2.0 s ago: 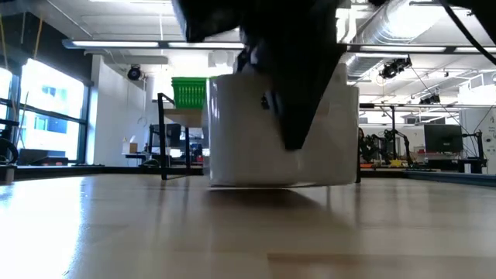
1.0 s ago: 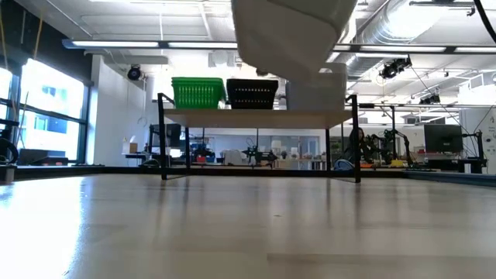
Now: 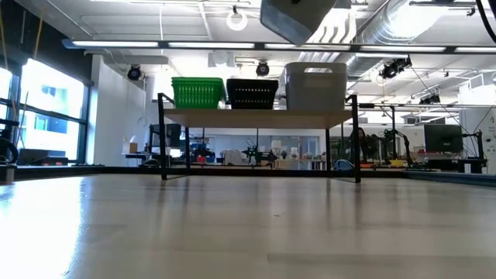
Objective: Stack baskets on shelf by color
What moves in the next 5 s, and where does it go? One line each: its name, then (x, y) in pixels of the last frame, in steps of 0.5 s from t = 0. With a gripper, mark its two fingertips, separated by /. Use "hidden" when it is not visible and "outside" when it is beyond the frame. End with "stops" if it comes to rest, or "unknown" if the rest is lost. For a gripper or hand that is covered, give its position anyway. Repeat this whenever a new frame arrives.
white plastic bin with handles: (300, 6) (302, 28) (308, 45) (312, 49) (321, 61) (317, 65) (311, 73) (309, 76) stops
robot's right gripper: (296, 2)/(296, 2) (300, 29)/(300, 29) (310, 47)/(310, 47) (312, 49)/(312, 49) (327, 61)/(327, 61) (329, 61)/(328, 62) (326, 55)/(325, 57) (317, 33)/(318, 38) (304, 52)/(304, 56) (295, 67)/(296, 69) (289, 68)/(292, 70)

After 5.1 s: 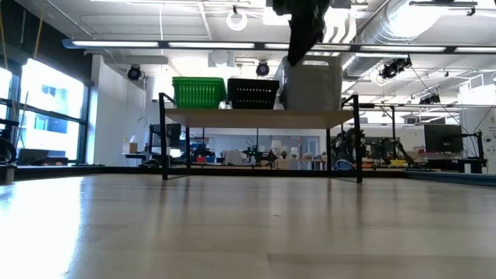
robot's left gripper: outside outside outside outside outside outside outside outside (147, 4)/outside (120, 9)/(116, 0) (111, 27)/(103, 15)
robot's right gripper: (290, 63)/(292, 66) (304, 42)/(308, 42) (319, 59)/(322, 60) (317, 57)/(321, 59) (303, 48)/(306, 49) (259, 28)/(264, 33) (235, 58)/(240, 60) (229, 81)/(234, 82) (226, 79)/(231, 81) (226, 28)/(232, 32) outside/(233, 6)

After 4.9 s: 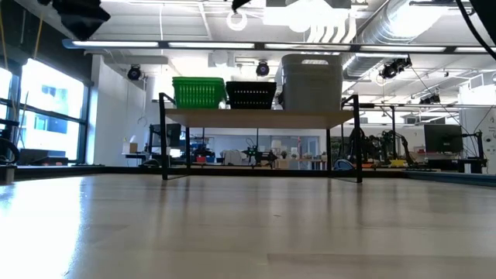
robot's left gripper: (112, 21)/(105, 10) (100, 56)/(89, 45) (102, 66)/(90, 55) (109, 68)/(98, 61) stops
robot's right gripper: (226, 1)/(233, 7) outside/(234, 4) outside outside (348, 11)/(353, 17) (367, 23)/(366, 33) (390, 46)/(385, 57) (401, 71)/(395, 80) (398, 92)/(394, 99) (394, 99)/(392, 106) (394, 99)/(392, 106)

